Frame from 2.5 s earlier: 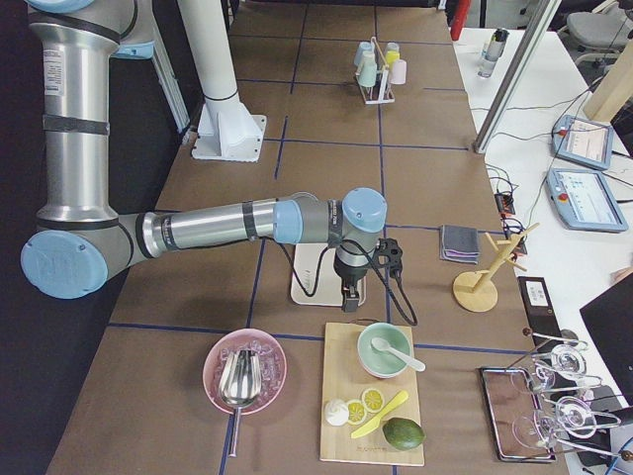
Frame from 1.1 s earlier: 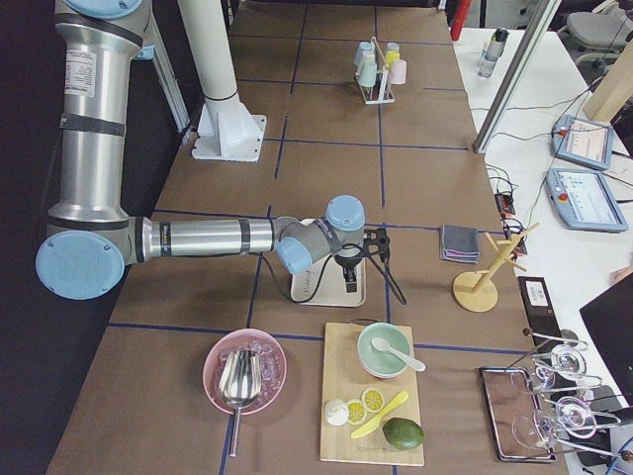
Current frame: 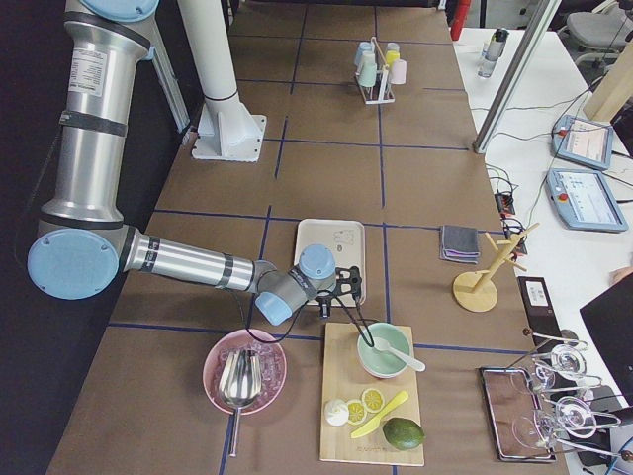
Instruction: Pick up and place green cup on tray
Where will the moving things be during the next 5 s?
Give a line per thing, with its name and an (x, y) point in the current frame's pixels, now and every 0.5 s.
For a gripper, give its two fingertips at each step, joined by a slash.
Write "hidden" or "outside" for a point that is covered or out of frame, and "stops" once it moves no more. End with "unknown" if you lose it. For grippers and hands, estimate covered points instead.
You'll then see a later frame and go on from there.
cream tray: (329, 262) (328, 260) (329, 250) (337, 221) (345, 193) (349, 172) (348, 159) (347, 146) (344, 142) (339, 143) (334, 144)
robot's right gripper: (326, 296)/(327, 311) (326, 300)/(326, 306) (326, 295)/(326, 297) (333, 265)/(333, 267) (345, 230)/(345, 231) (355, 193)/(355, 195) (358, 169)/(358, 171) (348, 167)/(348, 168) (337, 166)/(337, 167) (333, 168)/(333, 170) (332, 170)/(332, 172)

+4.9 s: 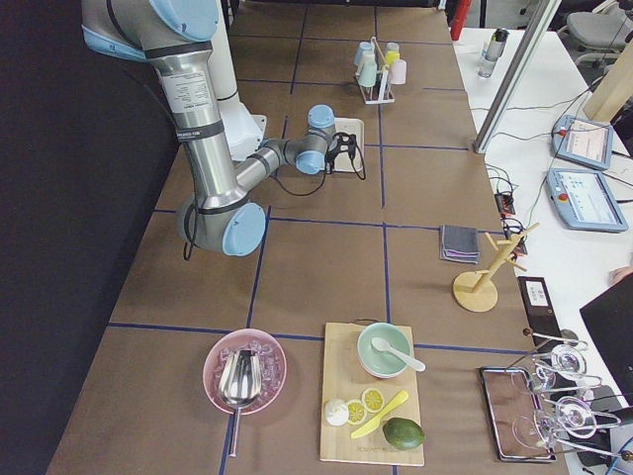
robot's left gripper: outside/(346, 5) outside/(346, 5) outside/(346, 5) outside/(346, 5) outside/(346, 5) outside/(348, 5) outside/(351, 4) outside/(355, 4) outside/(357, 3) outside/(365, 1) outside
robot's right gripper: (332, 170)/(332, 171) (335, 166)/(334, 177) (349, 163)/(350, 183) (357, 186)/(364, 207) (349, 243)/(362, 267) (315, 299)/(321, 331) (305, 307)/(309, 341) (307, 304)/(311, 338) (308, 302)/(312, 336) stops

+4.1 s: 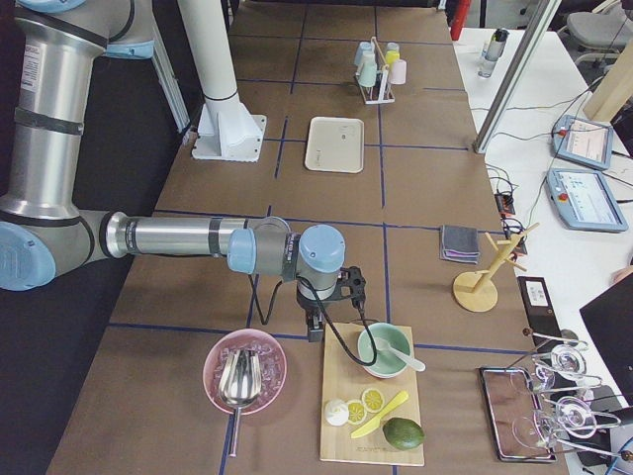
robot's left gripper: outside/(357, 3) outside/(369, 0) outside outside/(386, 4) (397, 13)/(383, 21) (390, 25)/(372, 34) (378, 32)/(358, 40) (376, 35)/(356, 38) (377, 44)/(357, 44) (375, 58)/(356, 56) (375, 68)/(358, 64)

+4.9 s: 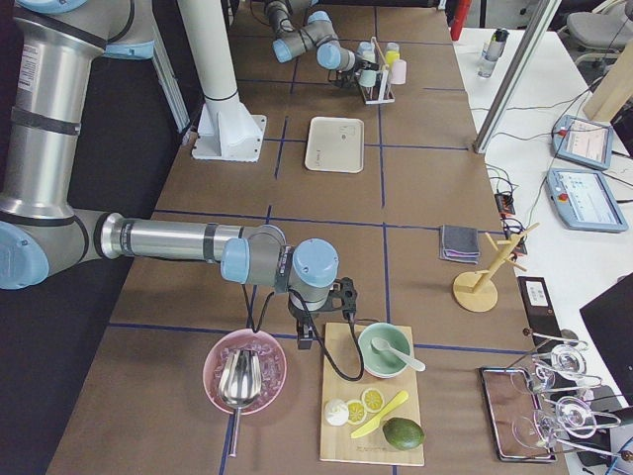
green cup: (367, 73) (368, 72) (368, 72) (370, 71) (373, 69) (375, 65) (377, 59) (378, 53) (375, 55) (372, 57) (368, 60)
robot's left gripper: (376, 67)/(358, 63) (375, 74)/(358, 69) (374, 79)/(358, 74) (376, 84)/(359, 79) (378, 81)/(365, 77) (379, 78)/(367, 75) (379, 73)/(369, 71) (382, 61)/(371, 61) (383, 47)/(372, 48) (377, 52)/(366, 58) (375, 58)/(363, 68)

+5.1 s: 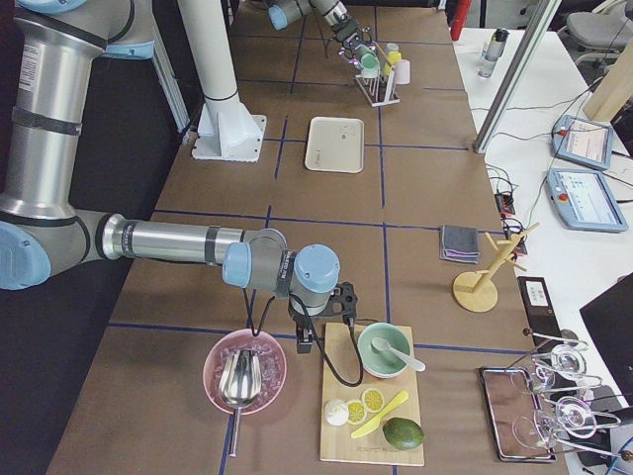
green cup: (368, 60) (368, 67) (369, 74) (365, 90) (355, 104) (345, 118) (343, 125) stops
robot's left gripper: (375, 58)/(363, 68) (376, 60)/(367, 68) (377, 66)/(369, 71) (375, 82)/(365, 86) (357, 102)/(345, 108) (350, 114)/(338, 120) (351, 121)/(337, 128) (350, 124)/(335, 131) (349, 123)/(334, 130) stops

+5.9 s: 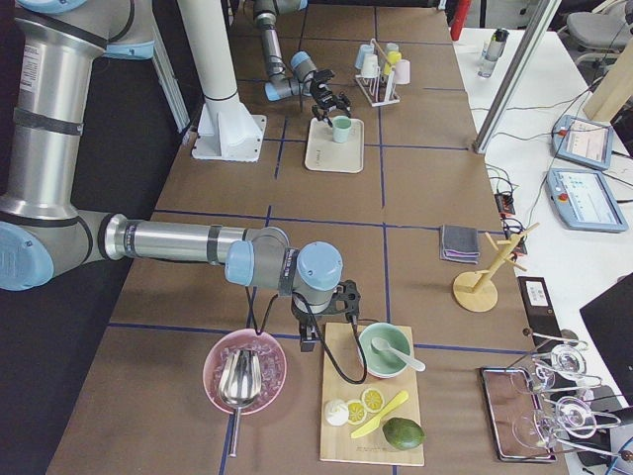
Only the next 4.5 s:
robot's left gripper: (349, 118)/(332, 126) (350, 113)/(333, 122) (361, 86)/(341, 95) (374, 65)/(354, 75) (392, 40)/(373, 48) (406, 9)/(388, 19) outside outside outside outside
robot's right gripper: (302, 308)/(304, 343) (303, 308)/(304, 343) (304, 307)/(306, 342) (306, 306)/(308, 341) (308, 305)/(311, 339) (312, 303)/(315, 337) (316, 300)/(321, 335) stops

